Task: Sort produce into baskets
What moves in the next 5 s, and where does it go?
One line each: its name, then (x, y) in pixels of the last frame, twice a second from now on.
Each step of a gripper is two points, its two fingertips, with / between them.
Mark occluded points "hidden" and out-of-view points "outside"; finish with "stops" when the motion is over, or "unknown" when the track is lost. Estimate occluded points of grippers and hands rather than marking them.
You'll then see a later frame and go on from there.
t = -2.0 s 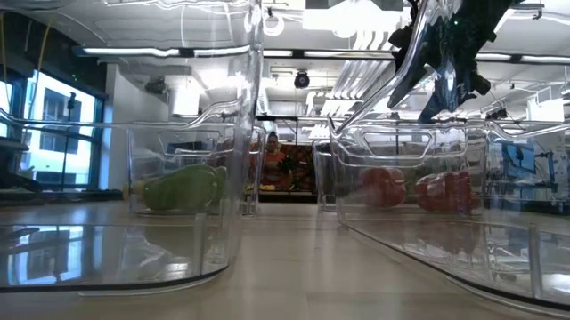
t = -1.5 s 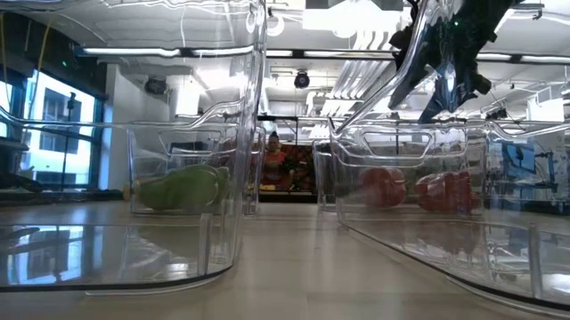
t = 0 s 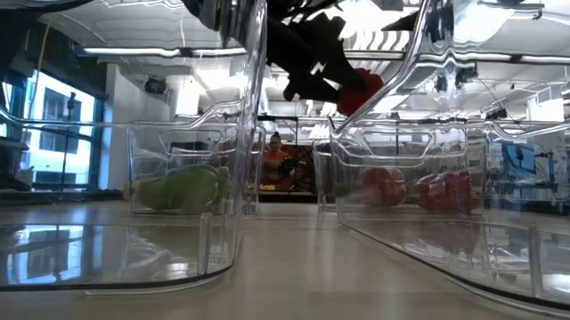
small red fruit: (360, 92) (362, 125) (365, 158) (367, 185) stops
robot's left gripper: (346, 99)/(361, 88) (341, 102)/(357, 90) (316, 95)/(329, 62) (276, 40)/outside (266, 26)/outside (265, 30)/outside (265, 30)/outside (265, 30)/outside (265, 29)/outside (265, 29)/outside outside
robot's right gripper: outside/(380, 29) (368, 0)/(386, 37) (388, 25)/(409, 61) (476, 38)/(498, 83) outside outside outside outside outside outside outside

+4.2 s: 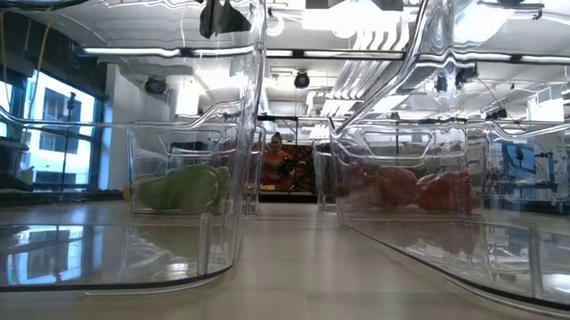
robot's left gripper: (266, 28)/outside (269, 15)/outside outside outside outside (169, 16)/outside outside outside outside outside outside
robot's right gripper: outside outside outside/(452, 6) (395, 34)/(433, 77) (413, 60)/(439, 114) outside/(415, 58) outside/(407, 40) outside/(402, 42) outside/(402, 43) outside/(407, 46) outside/(412, 49)

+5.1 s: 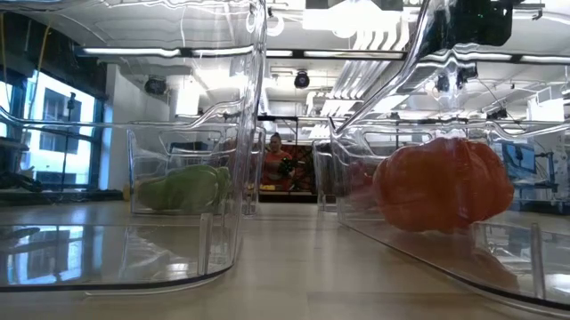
orange-red bell pepper: (443, 185) (443, 185) (443, 185) (443, 185) (446, 184) (450, 183) (478, 185) (475, 184) stops
orange-red bell pepper: hidden hidden hidden hidden hidden hidden (452, 168) (437, 191) stops
robot's left gripper: outside outside outside outside (419, 10)/outside (426, 33)/outside (427, 18)/outside outside outside outside outside
robot's right gripper: outside/(416, 48) outside/(420, 47) outside/(419, 40) outside outside outside outside outside outside outside outside

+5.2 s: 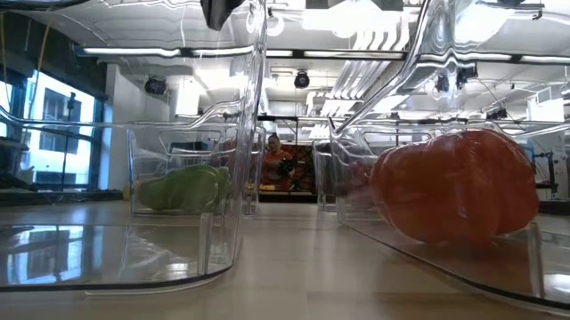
robot's right gripper: outside outside outside outside outside outside outside outside outside outside outside/(193, 10)

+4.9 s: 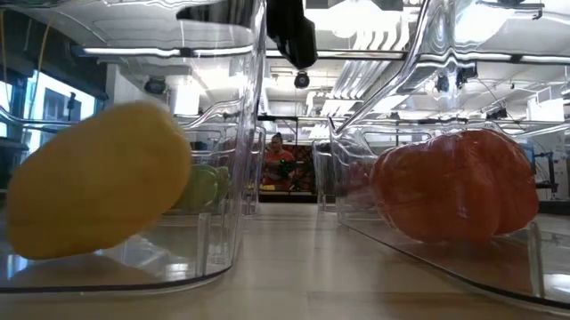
yellow lemon with green end: (99, 182) (158, 190) (149, 191) (140, 192) stops
robot's left gripper: outside outside outside outside outside outside outside outside (14, 18)/outside outside outside
robot's right gripper: outside/(185, 1) outside outside/(359, 21) outside/(358, 44) outside/(357, 45) outside/(357, 45) outside/(357, 45) outside/(358, 46) (341, 14)/(369, 56) (350, 22)/(374, 60) (352, 23)/(374, 59)

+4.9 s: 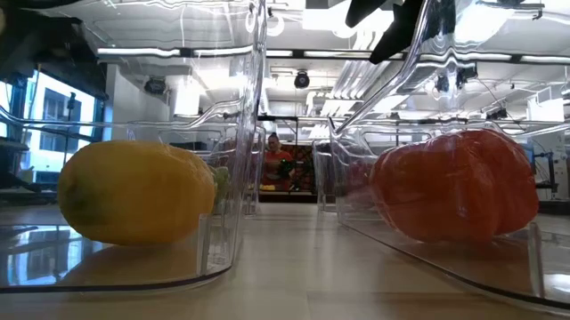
clear plastic bin: (124, 147) (124, 147) (124, 147) (124, 147) (124, 147) (130, 147) (136, 147) (137, 147) (137, 147) (137, 147) (184, 147)
yellow lemon with green end: (136, 193) (136, 193) (135, 193) (135, 193) (134, 193) (140, 193) (147, 193) (149, 193) (149, 193) (149, 193) (211, 193)
yellow lemon: (1, 23) (7, 78) hidden hidden hidden hidden (2, 206) (2, 206) (2, 206) (2, 206) (37, 203)
robot's left gripper: outside (16, 95)/outside outside outside outside outside outside outside outside outside outside
robot's right gripper: (352, 23)/(374, 59) (352, 23)/(374, 60) (351, 24)/(374, 59) (349, 24)/(374, 59) (348, 25)/(373, 59) (346, 25)/(372, 58) (345, 26)/(371, 58) (344, 26)/(371, 58) (344, 27)/(371, 57) (352, 48)/(380, 76) (349, 47)/(378, 75)

